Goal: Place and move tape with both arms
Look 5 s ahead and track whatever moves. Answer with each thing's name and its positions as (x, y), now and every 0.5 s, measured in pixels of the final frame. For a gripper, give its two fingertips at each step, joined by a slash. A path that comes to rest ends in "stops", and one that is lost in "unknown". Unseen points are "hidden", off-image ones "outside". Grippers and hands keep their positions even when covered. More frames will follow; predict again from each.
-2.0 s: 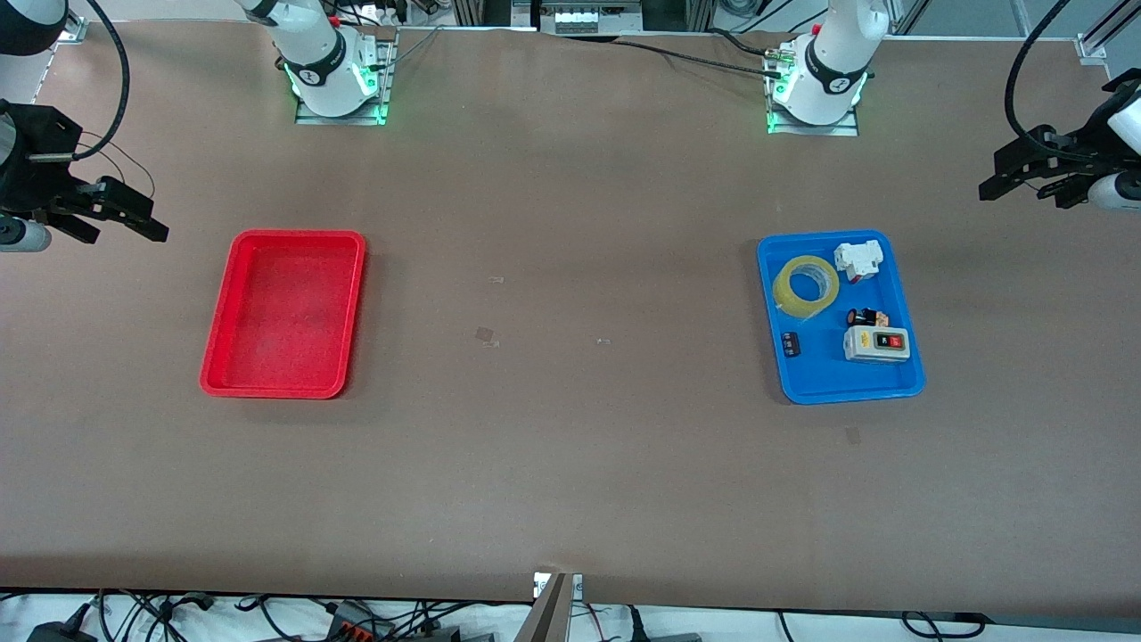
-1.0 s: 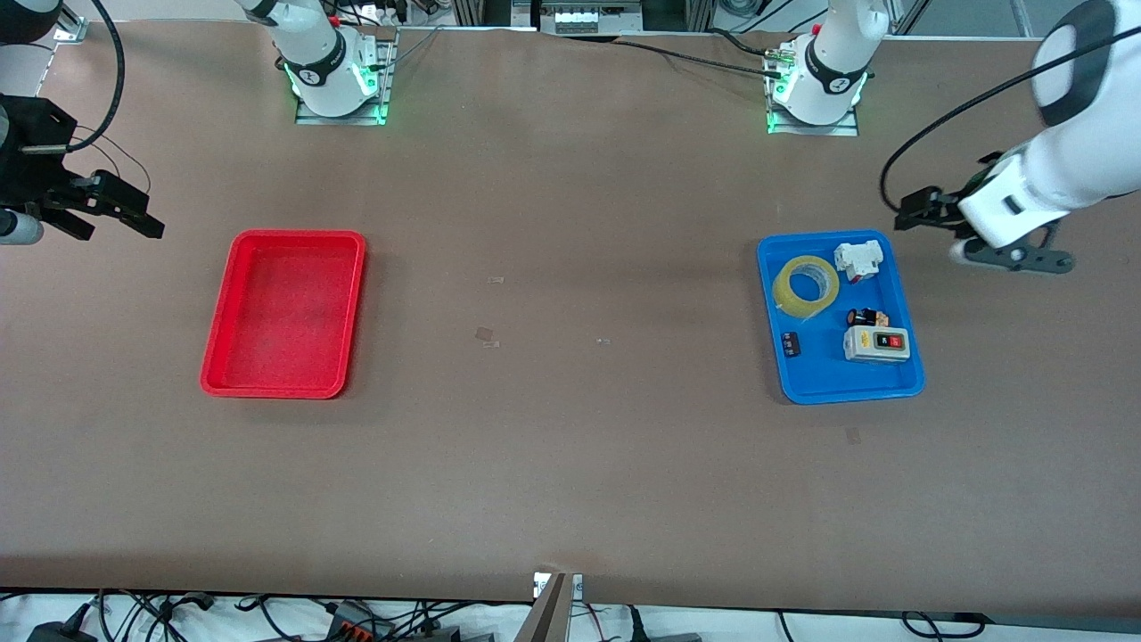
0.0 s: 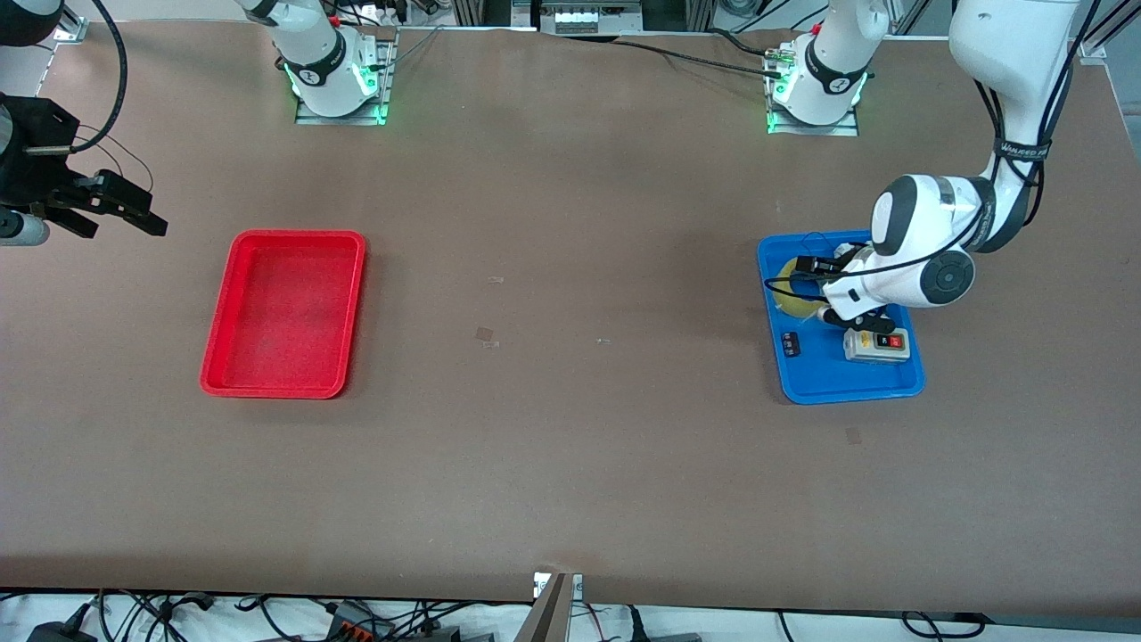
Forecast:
yellow tape roll: (806, 285) (806, 285) (806, 285) (804, 285) (801, 285) (802, 284) (728, 297) (614, 303) (538, 317) stops
robot's left gripper: (802, 265)/(845, 273) (803, 269)/(840, 275) (804, 270)/(840, 276) (806, 275)/(839, 280) (821, 280)/(831, 281) (826, 280)/(834, 282) (749, 289)/(757, 288) (627, 295)/(635, 291) (547, 300)/(557, 294) (556, 329)/(597, 303) (707, 329)/(754, 295)
robot's right gripper: (76, 225)/(145, 225) (77, 226)/(145, 226) (77, 226)/(145, 226) (77, 226)/(145, 226) (77, 226)/(145, 226) (78, 225)/(146, 225) (94, 226)/(159, 225) (131, 237)/(195, 232) (246, 261)/(306, 246) (268, 272)/(325, 256) (361, 297)/(415, 288)

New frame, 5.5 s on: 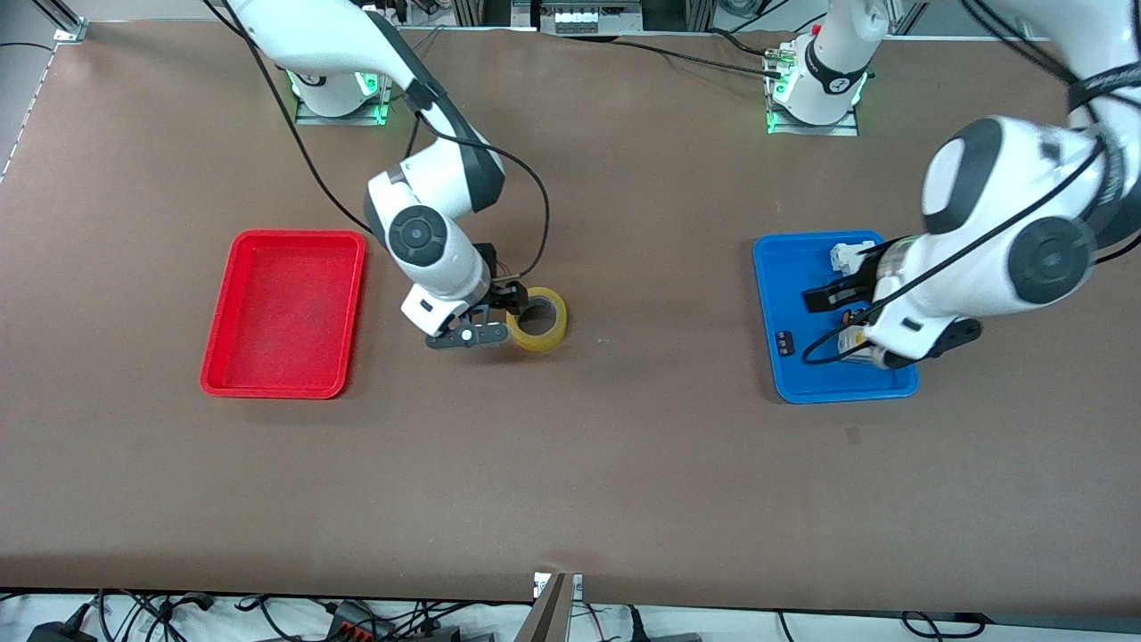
yellow tape roll: (537, 319) (537, 319) (535, 319) (444, 337) (345, 340) (290, 309) stops
robot's left gripper: (812, 294)/(867, 274) (924, 221)/(984, 216) (992, 204)/(1064, 204) (1001, 224)/(1077, 228) (996, 212)/(1071, 217) (989, 209)/(1063, 215) stops
robot's right gripper: (462, 315)/(511, 309) (481, 320)/(528, 314) (491, 325)/(515, 322) (476, 341)/(487, 341) (267, 336)/(278, 337) (250, 306)/(261, 307) (246, 305)/(257, 305) (251, 304)/(265, 305) (165, 292)/(221, 295) (83, 283)/(152, 285) (66, 297)/(136, 299)

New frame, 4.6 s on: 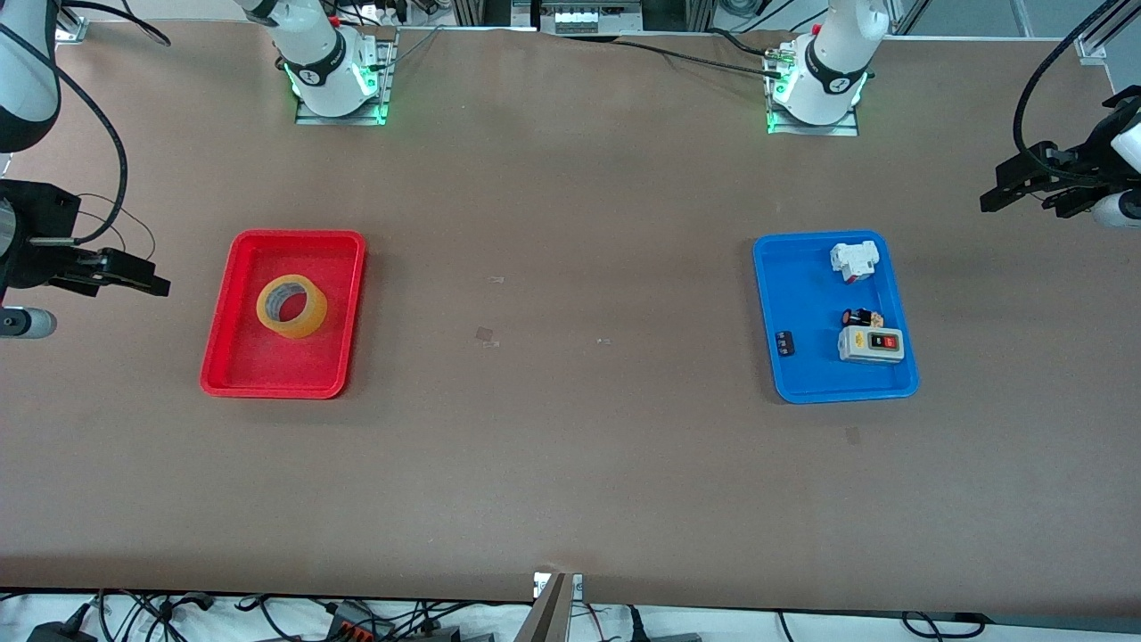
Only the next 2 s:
robot's right gripper: (79, 284)/(148, 286) (67, 297)/(137, 299) (83, 259)/(152, 259) (81, 251)/(150, 251) (81, 250)/(150, 250)

